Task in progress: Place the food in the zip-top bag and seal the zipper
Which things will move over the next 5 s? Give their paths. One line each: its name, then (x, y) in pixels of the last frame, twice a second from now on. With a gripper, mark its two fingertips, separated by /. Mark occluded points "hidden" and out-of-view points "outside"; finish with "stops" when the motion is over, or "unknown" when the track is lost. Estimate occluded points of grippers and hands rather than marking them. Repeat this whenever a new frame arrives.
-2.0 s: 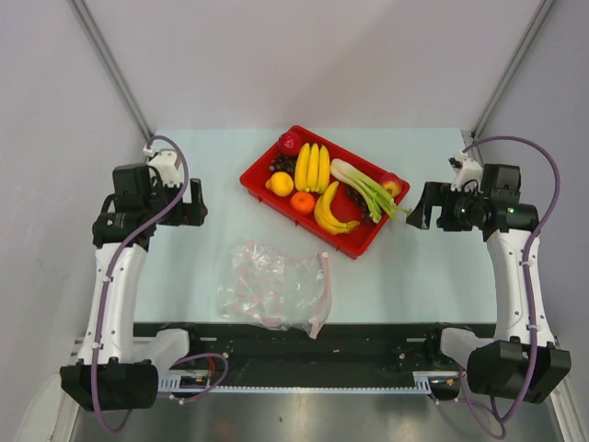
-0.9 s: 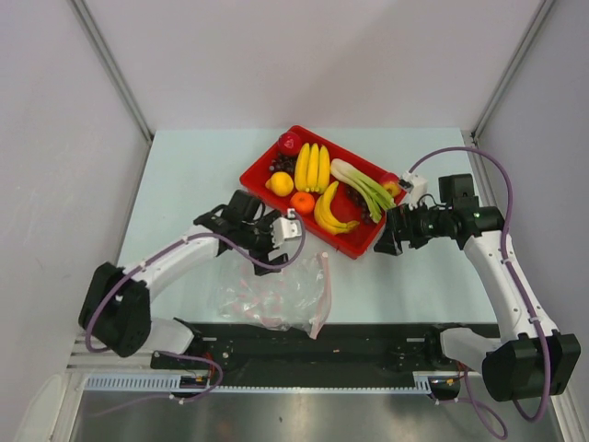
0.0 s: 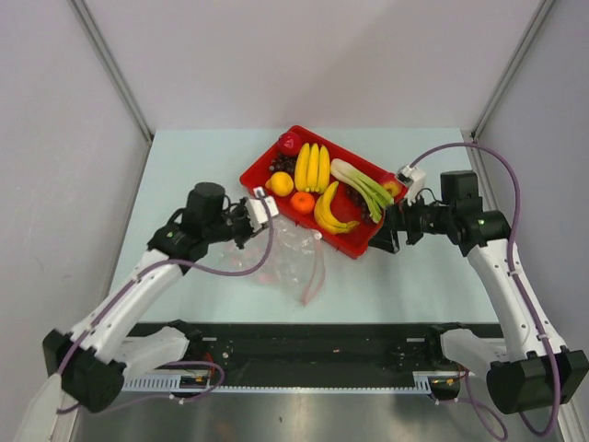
clear zip-top bag: (274, 260) (290, 255) (292, 262) (290, 256) (285, 244) (273, 251) (268, 256) stops
robot's left gripper: (269, 226)/(269, 226) (267, 225)/(267, 225) (276, 233)/(276, 233) (267, 234)/(267, 234) (254, 208)/(269, 242) (279, 237)/(281, 246) (271, 235)/(271, 235) (277, 240)/(277, 240) (271, 233)/(271, 233) (269, 240)/(269, 240) (270, 239)/(270, 239)
robot's right gripper: (369, 242)/(387, 227) (339, 236)/(350, 210) (323, 251)/(331, 224) (323, 246)/(323, 246) (307, 245)/(307, 245) (301, 249)/(301, 249) (328, 224)/(340, 195) (316, 243)/(322, 217) (307, 247)/(310, 230) (315, 241)/(320, 217) (304, 246)/(307, 229)

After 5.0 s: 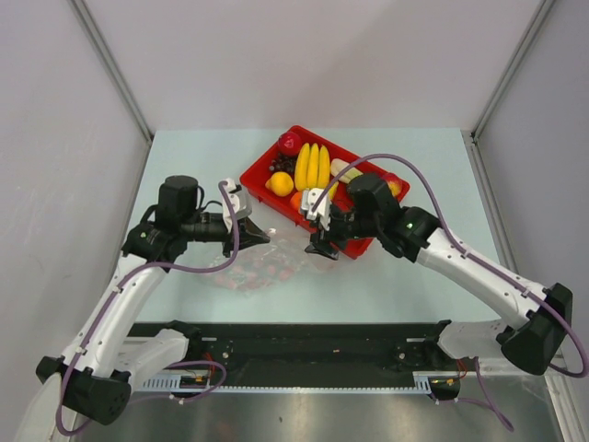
clear zip-top bag: (267, 258) (266, 240) (263, 225) (256, 223) (249, 225) (254, 236) (257, 248) (259, 242) (259, 242) (257, 242) (252, 235)
celery stalk: (366, 189) (366, 189) (366, 189) (366, 189) (366, 189) (366, 189) (366, 189) (366, 189) (366, 189) (365, 187) (359, 169)
robot's left gripper: (270, 239)/(270, 239) (250, 201)/(265, 219) (218, 184)/(242, 195) (240, 207)/(260, 214) (221, 213)/(221, 213) (239, 229)/(239, 229) (253, 232)/(253, 232) (256, 226)/(256, 226) (258, 225)/(258, 225) (257, 224)/(257, 224) (250, 216)/(250, 216)
robot's right gripper: (306, 249)/(309, 227) (300, 228)/(300, 228) (292, 219)/(292, 219) (261, 229)/(261, 229) (268, 230)/(268, 230) (277, 238)/(279, 234) (340, 200)/(359, 181) (368, 207)/(391, 187) (367, 213)/(386, 193) (377, 201)/(377, 201) (371, 178)/(371, 178)

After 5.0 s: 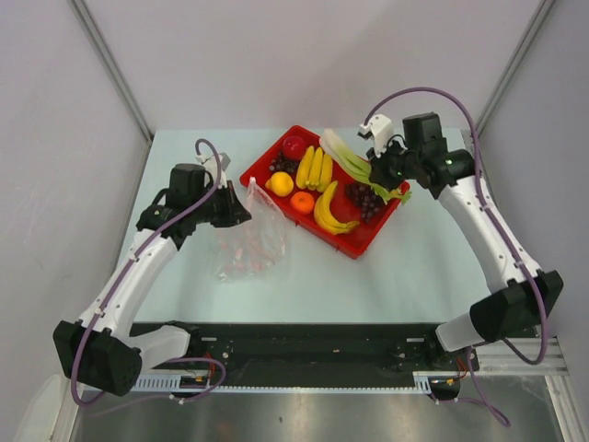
clear zip-top bag: (252, 235) (250, 231) (246, 217) (245, 221) (247, 222) (249, 219) (250, 222) (249, 231) stops
celery stalk: (361, 168) (312, 214) (327, 246) (321, 238) (314, 237) (309, 246) (310, 246) (315, 238) stops
robot's left gripper: (250, 216)/(250, 216) (248, 211)/(248, 211) (245, 207)/(245, 207) (252, 213)/(252, 213) (257, 209)/(257, 209) (264, 213)/(264, 213) (272, 219)/(272, 219) (276, 221)/(276, 221) stops
robot's right gripper: (371, 178)/(371, 178) (345, 218)/(345, 218) (340, 239)/(340, 239) (323, 227)/(323, 227) (323, 217)/(323, 217) (315, 236)/(315, 236) (344, 215)/(344, 215) (347, 232)/(348, 216) (354, 235)/(350, 204) (341, 241)/(335, 212) (344, 236)/(342, 228)

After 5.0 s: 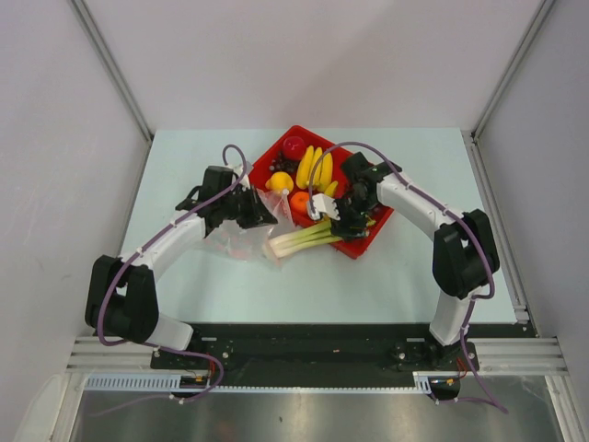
clear zip-top bag: (249, 228) (248, 215) (248, 216) (249, 213) (253, 202) (267, 227) (279, 236) (283, 237) (278, 243) stops
celery stalk: (314, 238) (312, 217) (290, 213) (274, 204) (272, 197) (273, 229) (279, 243) (283, 242) (279, 249) stops
robot's left gripper: (277, 221)/(277, 221) (270, 208)/(270, 208) (266, 196)/(266, 196) (277, 197)/(277, 197) (281, 194)/(281, 194) (278, 189)/(278, 189) (273, 192)/(273, 192) (269, 204)/(269, 204) (267, 208)/(267, 208) (265, 211)/(265, 211) (265, 212)/(265, 212)
robot's right gripper: (345, 241)/(340, 225) (341, 219)/(341, 219) (323, 216)/(324, 215) (290, 211)/(291, 210) (274, 202)/(275, 201) (263, 209)/(280, 203) (292, 190)/(308, 171) (319, 197)/(330, 190) (313, 230)/(321, 221) (326, 210)/(337, 203) (299, 219)/(306, 209)

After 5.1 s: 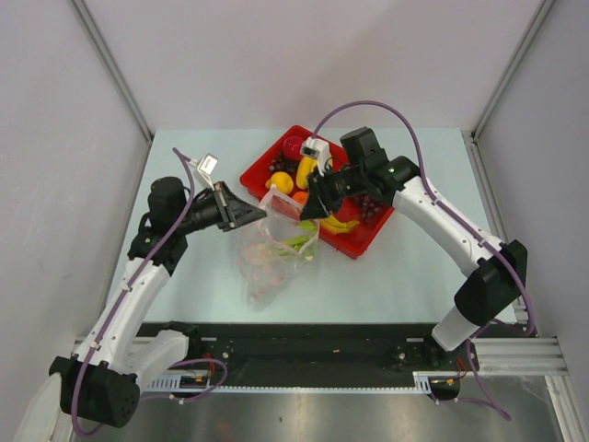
clear zip-top bag: (278, 243) (281, 221) (281, 223) (272, 250) (272, 270) (273, 228) (280, 242) (269, 240) (264, 242) (265, 237) (266, 236)
celery stalk: (279, 247) (289, 238) (288, 242) (273, 266) (276, 280) (279, 242) (291, 261) (274, 263) (267, 266) (270, 258) (271, 257)
robot's left gripper: (265, 212)/(265, 212) (257, 205)/(257, 205) (264, 227)/(264, 227) (262, 229)/(262, 229) (254, 238)/(254, 238) (254, 220)/(254, 220) (255, 226)/(255, 226) (254, 214)/(254, 214) (250, 212)/(250, 212) stops
robot's right gripper: (301, 217)/(303, 213) (282, 205)/(282, 205) (278, 209)/(278, 209) (279, 218)/(279, 218) (291, 224)/(291, 224) (280, 211)/(280, 211) (283, 216)/(283, 216) (291, 203)/(292, 200) (316, 186)/(329, 173) (327, 212)/(342, 202) (317, 224)/(332, 216)

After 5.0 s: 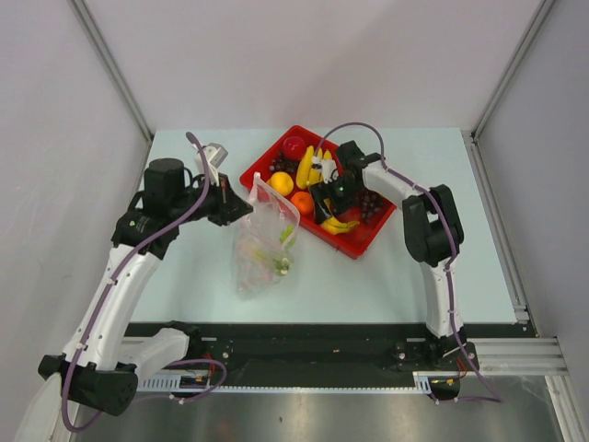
clear zip-top bag: (266, 236) (266, 237) (265, 237) (262, 239) (261, 239) (259, 236) stops
celery stalk: (271, 257) (271, 259) (270, 259) (267, 258) (265, 258) (260, 262) stops
curved yellow banana bunch: (331, 213) (346, 186) (294, 147) (264, 178) (263, 203) (264, 235) stops
red-yellow apple: hidden (389, 188) hidden (389, 188) (389, 188) hidden (389, 188) (389, 188) (363, 182) (312, 170) (268, 203)
robot's left gripper: (252, 207)/(252, 207) (253, 209)/(253, 209) (255, 210)/(255, 210) (251, 206)/(251, 206) (249, 206)/(249, 206) (249, 206)/(249, 206) (241, 206)/(241, 206) stops
robot's right gripper: (317, 224)/(333, 216) (333, 197)/(340, 196) (296, 145)/(298, 143) (261, 201)/(259, 197) (263, 230)/(262, 212) (287, 220)/(291, 194) (344, 184)/(366, 173) (373, 192)/(398, 181) (380, 195)/(399, 185) (328, 165)/(343, 151) (267, 224)/(269, 200)

